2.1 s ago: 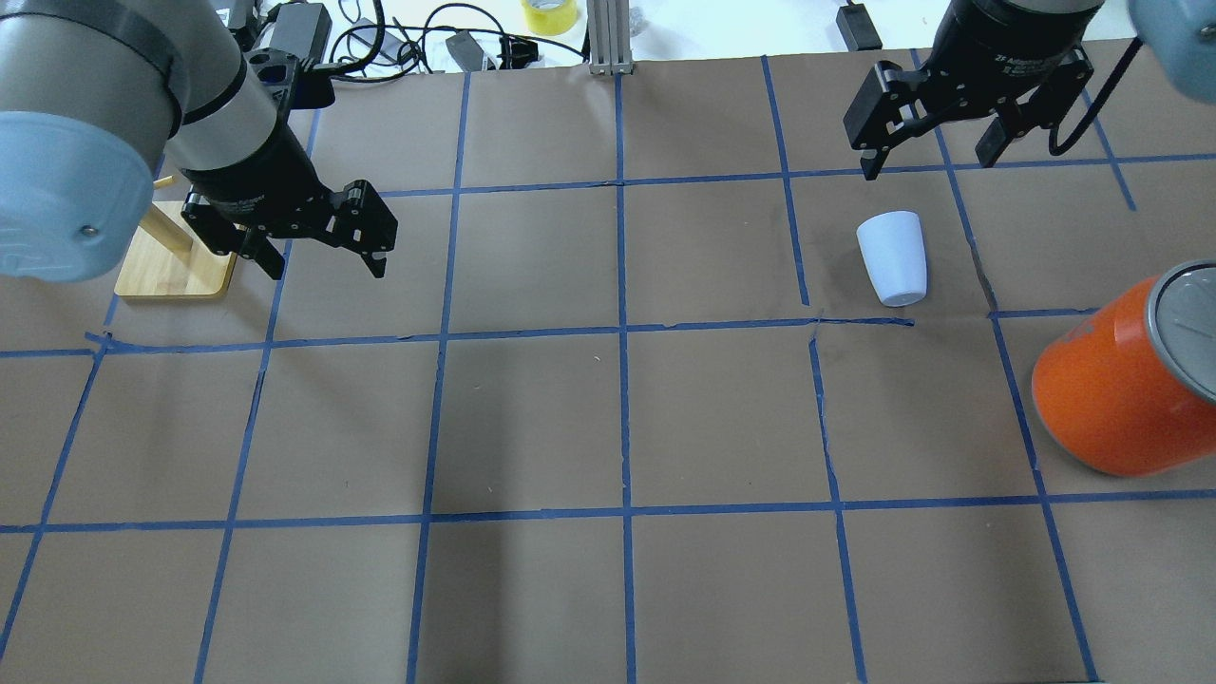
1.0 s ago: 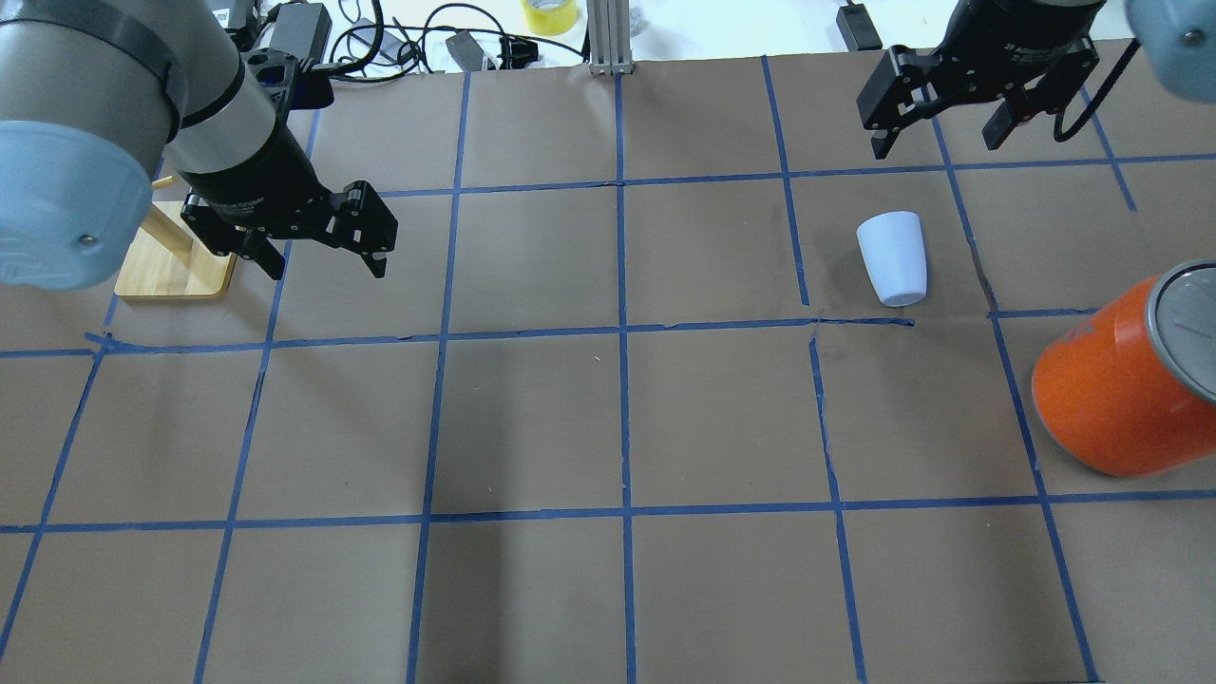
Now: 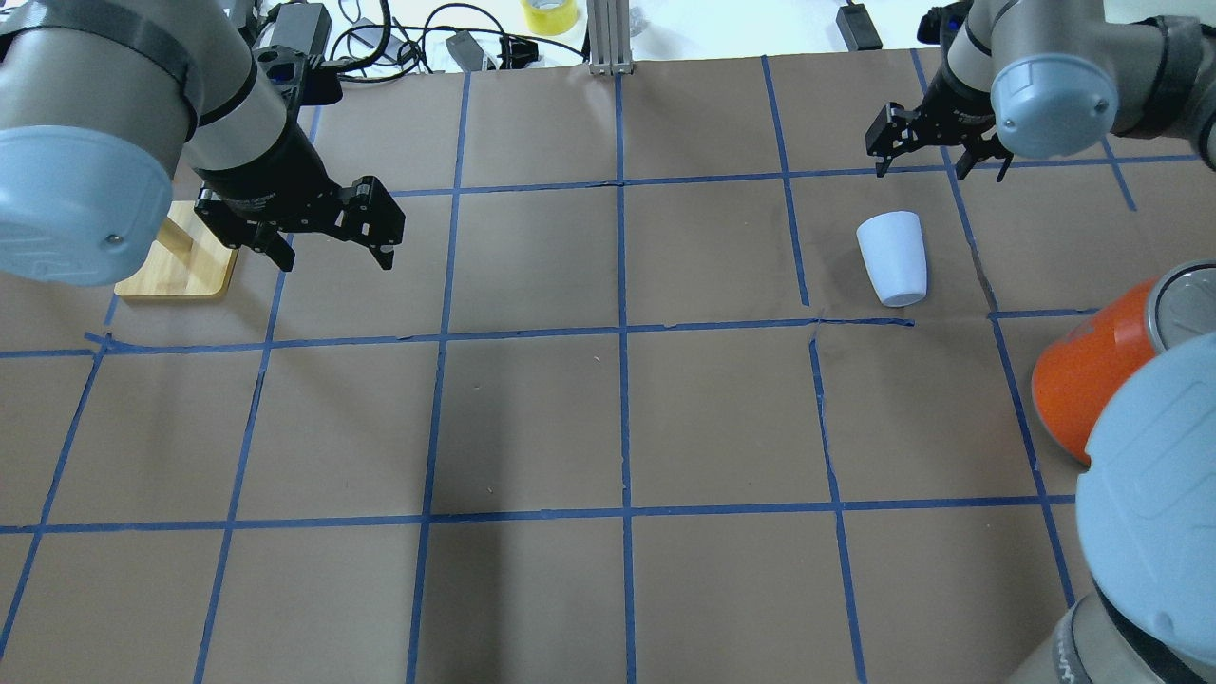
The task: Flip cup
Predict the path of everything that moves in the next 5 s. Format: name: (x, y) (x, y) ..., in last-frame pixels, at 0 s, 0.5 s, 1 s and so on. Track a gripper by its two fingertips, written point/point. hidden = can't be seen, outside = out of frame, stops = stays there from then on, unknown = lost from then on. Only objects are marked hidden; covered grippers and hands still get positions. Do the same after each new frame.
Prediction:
pale blue cup: (893, 256) (893, 256) (893, 256) (893, 256) (886, 256) (836, 255) (786, 253) (718, 263) (642, 280) (608, 295) (592, 310)
robot's left gripper: (295, 263)/(386, 260) (292, 257)/(384, 257) (275, 248)/(370, 255) (267, 249)/(363, 256) (267, 252)/(363, 260) (267, 258)/(363, 264) (264, 259)/(361, 266) (194, 249)/(292, 255) (116, 248)/(216, 254) (95, 251)/(195, 254) (98, 254)/(197, 256)
robot's right gripper: (883, 169)/(956, 172) (866, 211)/(934, 216) (860, 227)/(926, 227) (858, 251)/(922, 245) (862, 248)/(909, 243) (872, 236)/(892, 233) (790, 230)/(808, 222) (660, 259)/(674, 245) (597, 291)/(602, 271) (559, 321)/(558, 301) (559, 329)/(558, 309)

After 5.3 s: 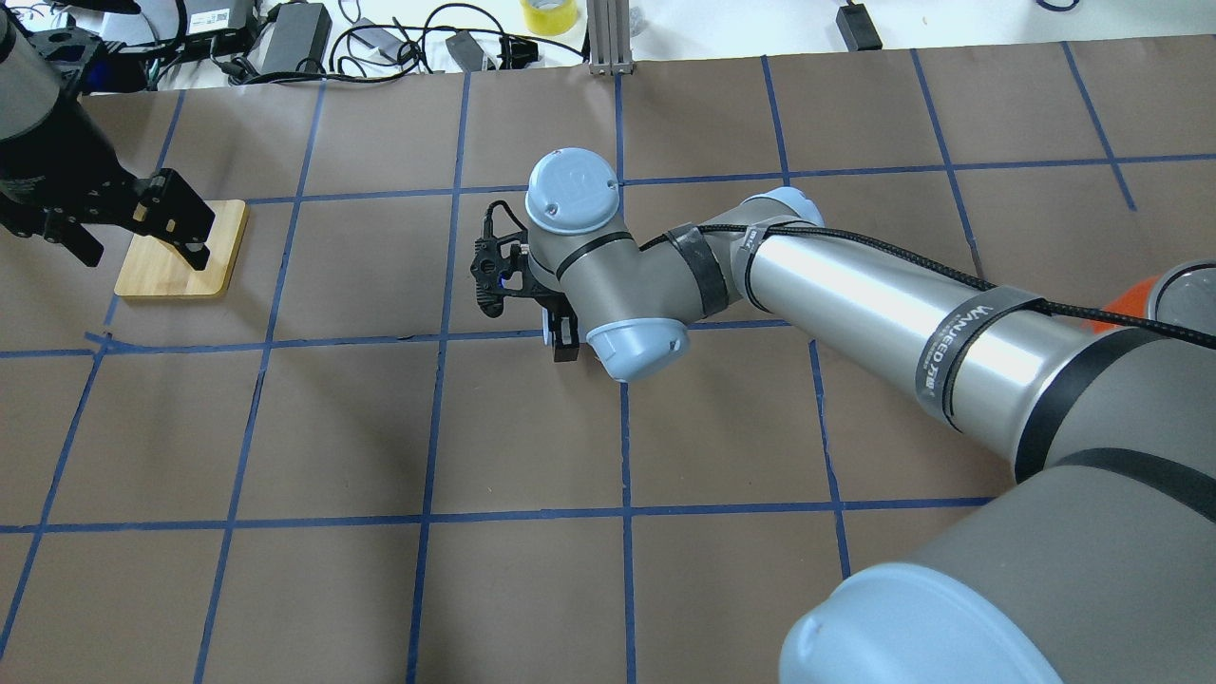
pale blue cup: (583, 317) (578, 318) (574, 319) (574, 319) (574, 319) (574, 319) (574, 319) (574, 319) (570, 312) (554, 293) (525, 267)
robot's left gripper: (101, 258)/(201, 261) (108, 254)/(206, 256) (111, 247)/(209, 249) (168, 232)/(258, 228) (320, 223)/(395, 210) (441, 254)/(503, 237) (502, 291)/(557, 273) (529, 313)/(578, 298) (551, 307)/(573, 300) (565, 265)/(569, 262) (536, 238)/(540, 236)
robot's right gripper: (559, 331)/(558, 311) (560, 337)/(558, 306) (561, 346)/(557, 283) (573, 308)/(572, 241) (650, 266)/(659, 194) (737, 206)/(768, 131) (786, 162)/(854, 102) (824, 185)/(913, 142) (868, 182)/(973, 163) (892, 185)/(1004, 181) (891, 186)/(1004, 186)

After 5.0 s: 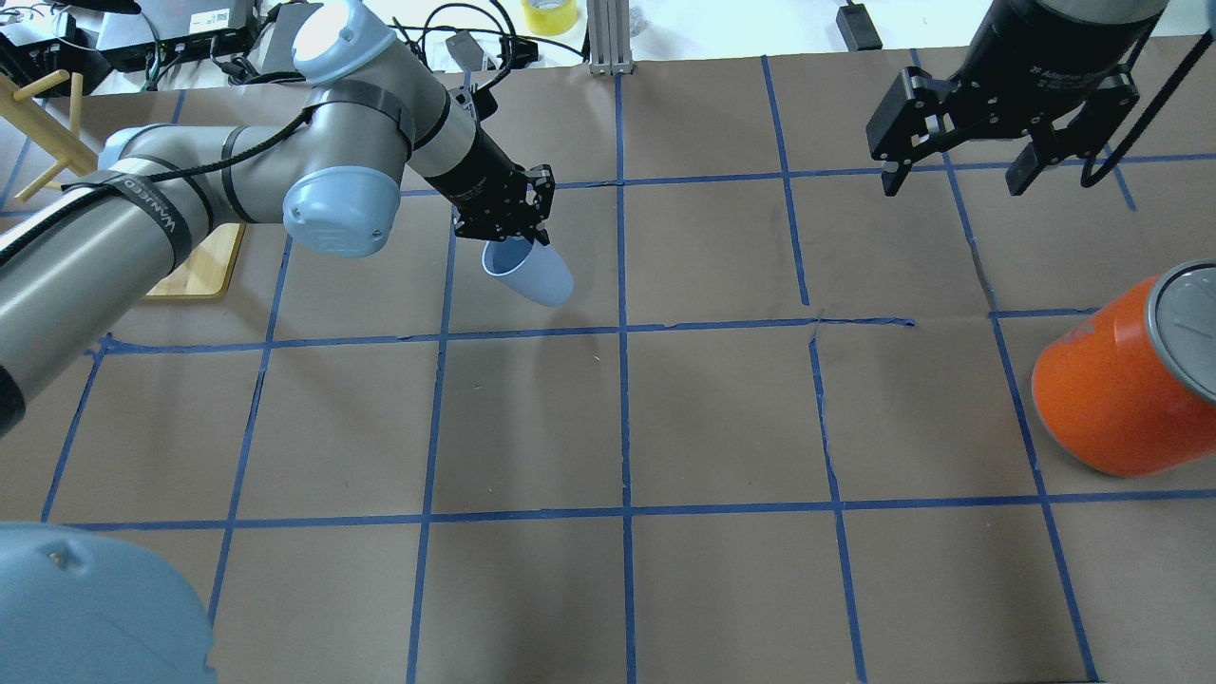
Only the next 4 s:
pale blue cup: (528, 268) (458, 242) (388, 216) (353, 213) (356, 228) stops
robot's left gripper: (539, 240)/(543, 239) (454, 173)/(458, 172) (380, 180)/(384, 180) (371, 204)/(375, 204) (378, 215)/(381, 215) (368, 219)/(391, 222) (327, 198)/(394, 206) (260, 170)/(343, 179) (209, 170)/(308, 170)
robot's right gripper: (892, 186)/(1005, 187) (888, 184)/(1001, 186) (887, 186)/(999, 188) (882, 187)/(994, 190) (880, 176)/(990, 179) (879, 159)/(989, 161) (881, 154)/(990, 155) (882, 155)/(992, 155) (880, 144)/(989, 143)

